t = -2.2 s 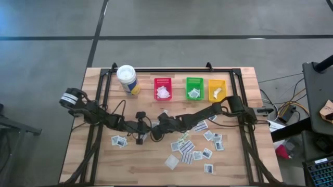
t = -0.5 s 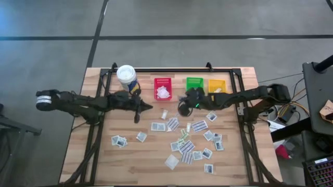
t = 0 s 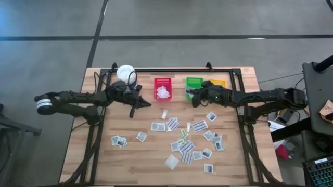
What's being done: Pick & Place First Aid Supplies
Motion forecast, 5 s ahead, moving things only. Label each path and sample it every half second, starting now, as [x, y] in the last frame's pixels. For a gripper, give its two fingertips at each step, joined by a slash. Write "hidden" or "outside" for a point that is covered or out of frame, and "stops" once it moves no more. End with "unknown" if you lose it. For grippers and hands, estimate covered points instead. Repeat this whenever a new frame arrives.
small square wipe packet: [189, 90] [193, 86] [197, 84] [195, 90] [194, 92] stops
robot's left gripper: [151, 105]/[151, 105] [151, 103]/[151, 103] [152, 101]/[152, 101] [151, 104]/[151, 104] [150, 111]/[150, 111] [148, 123]/[148, 123] [148, 128]/[148, 128] [149, 127]/[149, 127] [157, 128]/[157, 128] [163, 126]/[163, 126] [168, 125]/[168, 125]
robot's right gripper: [190, 91]/[190, 91] [193, 85]/[193, 85] [199, 85]/[199, 85] [194, 90]/[194, 90] [194, 90]/[194, 90] [194, 91]/[196, 90] [190, 90]/[192, 89] [187, 104]/[188, 103] [185, 112]/[186, 111] [180, 119]/[181, 118] [180, 120]/[181, 119]

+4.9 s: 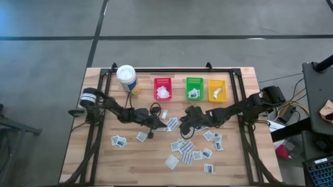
blue-striped white packet: [173, 124] [173, 124] [173, 124] [173, 124] [173, 124] [173, 125] [173, 126] [172, 123] [170, 117] [170, 108] [167, 107]
robot's left gripper: [167, 126]/[167, 126] [169, 125]/[169, 125] [167, 125]/[167, 125] [166, 125]/[166, 125] [166, 126]/[166, 126] [167, 127]/[167, 127] [167, 126]/[167, 126] [169, 122]/[169, 122] [165, 110]/[165, 110] [158, 104]/[158, 104] [158, 104]/[158, 104]
robot's right gripper: [180, 120]/[181, 119] [180, 119]/[181, 118] [177, 124]/[178, 123] [176, 123]/[179, 122] [174, 125]/[177, 124] [174, 124]/[176, 123] [173, 126]/[173, 125] [173, 125]/[173, 125] [172, 117]/[172, 117] [171, 106]/[171, 106] [169, 108]/[169, 108]

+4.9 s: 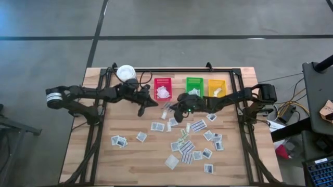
blue-striped white packet: [168, 107] [165, 107] [163, 106] [162, 106] [162, 106] [161, 99] [160, 91] stops
robot's left gripper: [158, 104]/[158, 104] [158, 103]/[158, 105] [159, 104]/[159, 106] [159, 105]/[159, 105] [159, 105]/[159, 106] [159, 100]/[159, 100] [156, 89]/[156, 89] [159, 90]/[159, 90] [159, 92]/[159, 92] [159, 90]/[159, 90] [159, 85]/[160, 86]
robot's right gripper: [170, 107]/[170, 107] [167, 107]/[167, 107] [164, 107]/[164, 107] [164, 106]/[164, 106] [164, 107]/[164, 105] [170, 105]/[172, 102] [173, 113]/[174, 109] [172, 114]/[173, 111] [172, 113]/[173, 111] [173, 115]/[174, 113] [173, 116]/[174, 114]

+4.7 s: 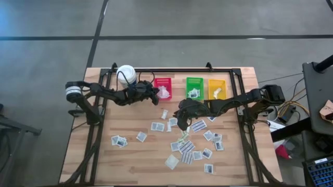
robot's left gripper: [158, 89]/[159, 89] [162, 84]/[163, 85] [163, 95]/[164, 97] [163, 120]/[163, 123] [170, 121]/[170, 123] [170, 118]/[170, 120] stops
robot's right gripper: [173, 116]/[174, 114] [174, 116]/[174, 115] [174, 120]/[175, 118] [174, 122]/[175, 121] [175, 124]/[177, 121] [174, 126]/[176, 124] [174, 126]/[177, 124] [174, 125]/[177, 123] [174, 125]/[177, 123] [176, 121]/[179, 119] [175, 125]/[178, 125]

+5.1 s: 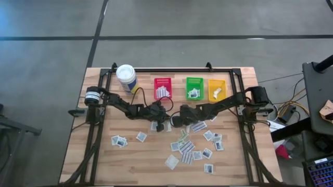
robot's left gripper: [168, 117]/[168, 119] [168, 118]/[168, 119] [167, 120]/[167, 121] [168, 119]/[169, 121] [169, 120]/[169, 122] [168, 127]/[168, 129] [169, 126]/[169, 128] [169, 126]/[169, 128] [169, 126]/[169, 128] [169, 125]/[169, 127] [170, 123]/[170, 125]
robot's right gripper: [176, 126]/[179, 126] [175, 126]/[178, 126] [174, 125]/[177, 125] [174, 125]/[177, 125] [175, 125]/[177, 125] [175, 123]/[177, 122] [173, 119]/[175, 118] [172, 122]/[175, 121] [173, 125]/[175, 125] stops

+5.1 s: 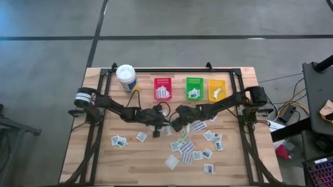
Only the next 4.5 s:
small square wipe packet: [172, 123] [176, 115] [182, 103] [190, 91] [192, 90] [193, 93] stops
robot's left gripper: [169, 122]/[169, 124] [163, 115]/[163, 118] [155, 115]/[155, 117] [155, 116]/[155, 118] [155, 116]/[155, 118] [154, 116]/[154, 118] [155, 116]/[155, 118] [157, 118]/[157, 120] stops
robot's right gripper: [173, 125]/[173, 125] [176, 117]/[176, 117] [182, 104]/[182, 104] [192, 89]/[192, 89] [192, 93]/[192, 93] [193, 94]/[193, 94] [192, 94]/[193, 94] [191, 93]/[193, 92] [188, 102]/[189, 101] [187, 119]/[188, 118]

